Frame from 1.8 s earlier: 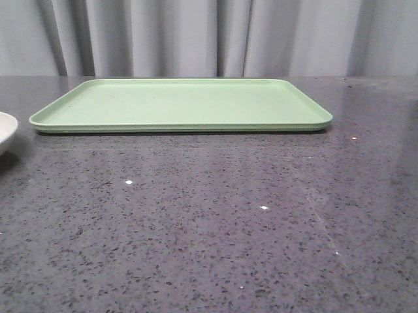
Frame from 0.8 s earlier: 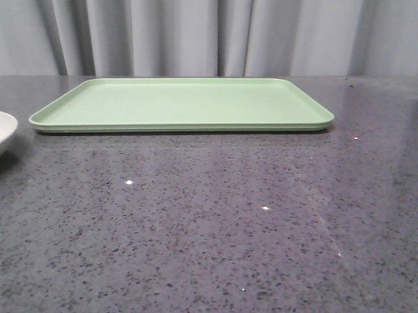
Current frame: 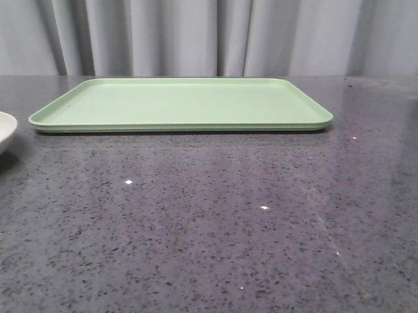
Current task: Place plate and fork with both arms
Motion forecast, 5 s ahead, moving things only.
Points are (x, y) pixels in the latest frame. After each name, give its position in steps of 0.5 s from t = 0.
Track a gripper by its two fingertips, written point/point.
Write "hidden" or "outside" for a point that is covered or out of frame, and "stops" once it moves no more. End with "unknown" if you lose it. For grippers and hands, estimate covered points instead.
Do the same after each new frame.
pale pink plate: (5, 132) (5, 132) (5, 132) (5, 132) (5, 132) (5, 131) (5, 131) (11, 137) (34, 88) (92, 79) (149, 70)
yellow fork: hidden hidden hidden hidden hidden hidden hidden (3, 125) (27, 79) (92, 73) (158, 68)
light blue spoon: hidden hidden hidden hidden hidden hidden hidden hidden (12, 69) (72, 66) (133, 63)
robot's left gripper: outside outside outside outside outside outside outside outside outside (18, 16)/(20, 15) (120, 47)/(122, 46)

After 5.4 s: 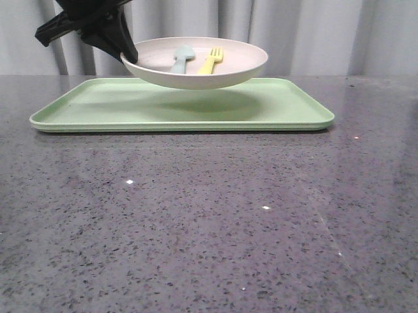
pale pink plate: (195, 63) (192, 76) (188, 88) (190, 98) stops
yellow fork: (210, 63) (206, 77) (203, 88) (206, 97) (206, 97) (206, 97) (206, 97) (206, 97) (206, 97) (204, 97) (201, 95)
light blue spoon: (181, 61) (178, 75) (176, 85) (178, 96) stops
robot's left gripper: (126, 59)/(127, 58) (125, 75)/(127, 74) (123, 79)/(125, 79) (116, 88)/(134, 80) (67, 33)/(90, 29) outside outside stops
robot's right gripper: outside outside outside outside outside outside outside (200, 55)/(231, 56) (191, 83)/(222, 85) (189, 96)/(217, 98) (197, 96)/(207, 97)

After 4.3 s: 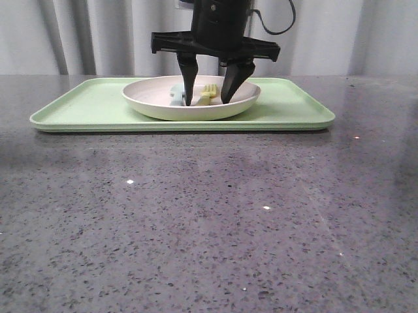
yellow fork: (206, 97) (202, 96) (199, 95) (209, 85) (240, 42) (278, 40) (280, 79) (274, 95) (266, 108) stops
robot's right gripper: (188, 95)/(218, 97) (193, 97)/(212, 99) (197, 94)/(201, 94) (201, 86)/(206, 86) (240, 30)/(244, 31) (278, 34)/(282, 35) (274, 76)/(278, 77) (271, 83)/(284, 87) (271, 81)/(294, 88) (309, 7)/(334, 13) outside

